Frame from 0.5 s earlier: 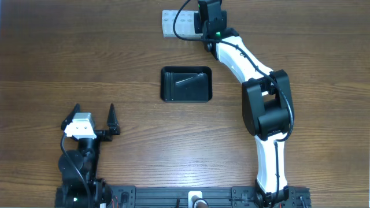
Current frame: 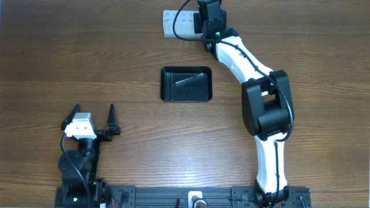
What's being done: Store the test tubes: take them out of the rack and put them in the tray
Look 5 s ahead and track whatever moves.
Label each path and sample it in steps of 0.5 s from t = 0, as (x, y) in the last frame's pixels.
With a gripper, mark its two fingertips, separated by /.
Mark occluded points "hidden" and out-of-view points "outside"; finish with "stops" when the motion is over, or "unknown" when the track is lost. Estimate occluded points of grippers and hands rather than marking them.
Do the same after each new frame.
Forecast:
clear test tube: hidden hidden hidden hidden (193, 77) (188, 88) (195, 93) (198, 90) stops
right gripper: (205, 22)/(210, 22) (213, 22)/(218, 22) (221, 22)/(227, 22) (215, 56)/(220, 56) (192, 69)/(196, 70) (185, 77)/(190, 78) (183, 77)/(194, 78) (238, 61)/(258, 64) (245, 78)/(271, 80) (252, 94)/(283, 96) (256, 104)/(291, 106)

